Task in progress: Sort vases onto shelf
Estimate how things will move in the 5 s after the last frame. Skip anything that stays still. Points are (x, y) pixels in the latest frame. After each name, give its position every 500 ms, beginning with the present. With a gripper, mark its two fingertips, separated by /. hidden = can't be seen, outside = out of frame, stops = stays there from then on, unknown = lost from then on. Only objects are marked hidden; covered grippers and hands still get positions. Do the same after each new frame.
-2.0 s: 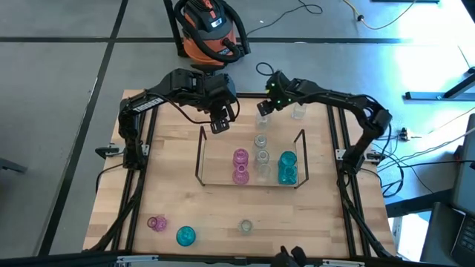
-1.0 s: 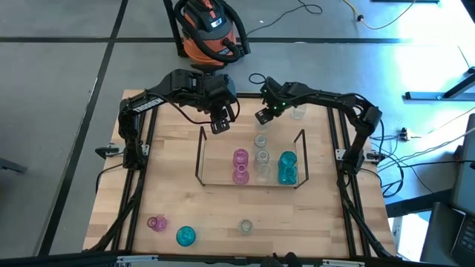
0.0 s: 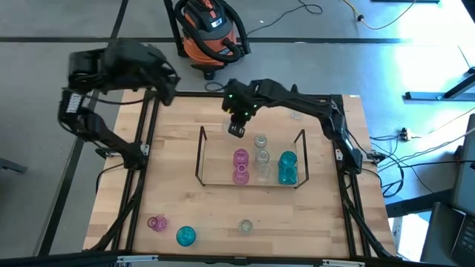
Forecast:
clear glass vase: (229, 128) (224, 136) (220, 141) stops
pink glass vase: (157, 223) (157, 223) (157, 223) (157, 223) (157, 223) (157, 223) (157, 223) (157, 223) (157, 223) (157, 223) (161, 212)
robot's left gripper: (175, 73)/(181, 79) (173, 76)/(178, 81) (184, 91)/(189, 96) (190, 95)/(194, 101) (189, 95)/(194, 101) (189, 95)/(194, 101) (186, 118)/(190, 123) (148, 193)/(153, 198) (145, 209)/(153, 213) (142, 215)/(152, 221) (151, 218)/(152, 219)
robot's right gripper: (232, 124)/(232, 123) (225, 135)/(225, 134) (219, 141)/(219, 140) (218, 142)/(218, 140) (218, 141)/(219, 136) (217, 137)/(219, 132) (224, 130)/(225, 125) (256, 122)/(258, 116) (256, 127)/(257, 122) stops

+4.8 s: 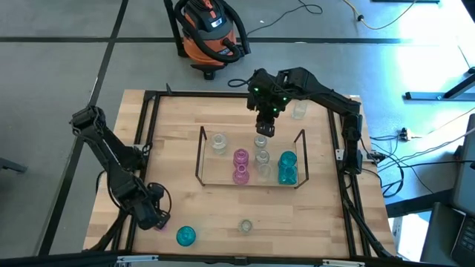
pink glass vase: (157, 223) (167, 194) (174, 101) (216, 86) (249, 78) (246, 93) (244, 108) (244, 116) (246, 116) (244, 119) (240, 121)
robot's left gripper: (147, 217)/(154, 221) (162, 192)/(163, 192) (164, 108)/(164, 108) (202, 96)/(202, 97) (241, 79)/(241, 80) (237, 103)/(237, 104) (236, 112)/(236, 113) (239, 113)/(239, 113) (242, 112)/(242, 113) (241, 105)/(241, 108) (233, 69)/(234, 72)
robot's right gripper: (257, 126)/(258, 121) (257, 125)/(258, 120) (261, 117)/(262, 112) (305, 78)/(309, 72) (336, 69)/(341, 64) (329, 72)/(335, 68) (273, 100)/(276, 94) (252, 123)/(253, 107) (238, 123)/(238, 114) (237, 117)/(238, 113) (233, 119)/(233, 116)

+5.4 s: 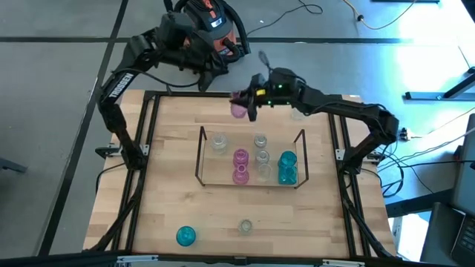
pink glass vase: (238, 106) (245, 108) (247, 111) (247, 113) (246, 122) (246, 125) (246, 127) stops
robot's left gripper: (227, 69)/(228, 71) (235, 83)/(235, 85) (243, 98)/(243, 99) (242, 107)/(242, 108) (235, 110)/(235, 112) (240, 119)/(239, 121) (240, 115)/(238, 120) (240, 109)/(238, 115) (238, 115)/(235, 121) (243, 122)/(240, 127) (242, 125)/(241, 125)
robot's right gripper: (230, 100)/(231, 97) (242, 99)/(243, 97) (243, 100)/(243, 99) (243, 102)/(243, 100) (238, 118)/(238, 116) (238, 122)/(237, 119) (238, 124)/(237, 121) stops

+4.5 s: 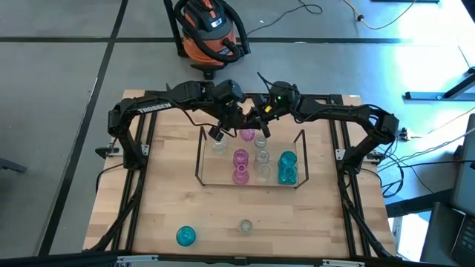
pink glass vase: (247, 131) (246, 131) (245, 132) (244, 137) (242, 143) (241, 148) (241, 150) (240, 150) (239, 149) (238, 146) (236, 143)
robot's left gripper: (243, 122)/(240, 127) (242, 125)/(241, 125) (239, 126)/(239, 126) (238, 126)/(237, 126) (238, 133)/(237, 133) (238, 133)/(238, 133) (239, 140)/(238, 140) (239, 139)/(238, 140) (240, 139)/(238, 141) (237, 127)/(236, 130) (234, 133)/(234, 133)
robot's right gripper: (239, 125)/(238, 123) (239, 126)/(238, 123) (239, 127)/(237, 121) (239, 121)/(236, 115) (255, 96)/(256, 91) (270, 91)/(272, 85) (272, 93)/(274, 87) stops

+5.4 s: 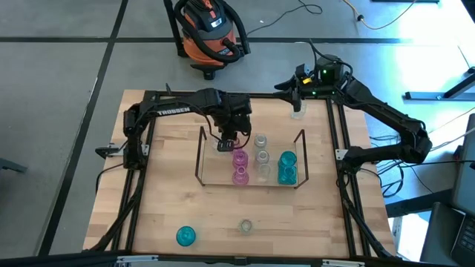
robot's left gripper: (236, 140)/(236, 140) (236, 141)/(236, 141) (240, 139)/(240, 139) (241, 138)/(241, 138) (242, 132)/(242, 132) (236, 149)/(236, 149) (246, 196)/(246, 196) (243, 197)/(243, 198) (247, 197)/(247, 197) (248, 192)/(248, 192) (249, 187)/(249, 187)
robot's right gripper: (273, 94)/(275, 88) (273, 94)/(275, 88) (273, 94)/(275, 88) (273, 94)/(275, 88) (273, 94)/(275, 88) (274, 97)/(275, 92) (281, 101)/(282, 94) (287, 103)/(287, 96) stops

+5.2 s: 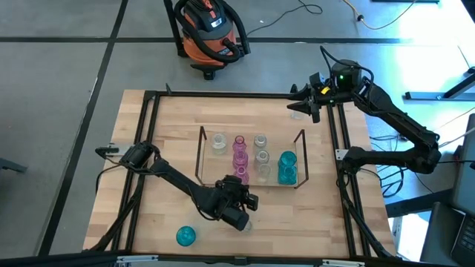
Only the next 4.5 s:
robot's left gripper: (249, 185)/(249, 185) (249, 180)/(249, 180) (249, 181)/(249, 181) (239, 175)/(239, 175) (187, 151)/(187, 151) (177, 130)/(177, 130) stops
robot's right gripper: (287, 106)/(288, 99) (287, 106)/(288, 99) (287, 106)/(288, 99) (290, 96)/(294, 90) (297, 95)/(303, 92) (296, 105)/(303, 103) (299, 110)/(306, 108) (296, 109)/(301, 108) (290, 103)/(298, 101) (290, 104)/(294, 102)

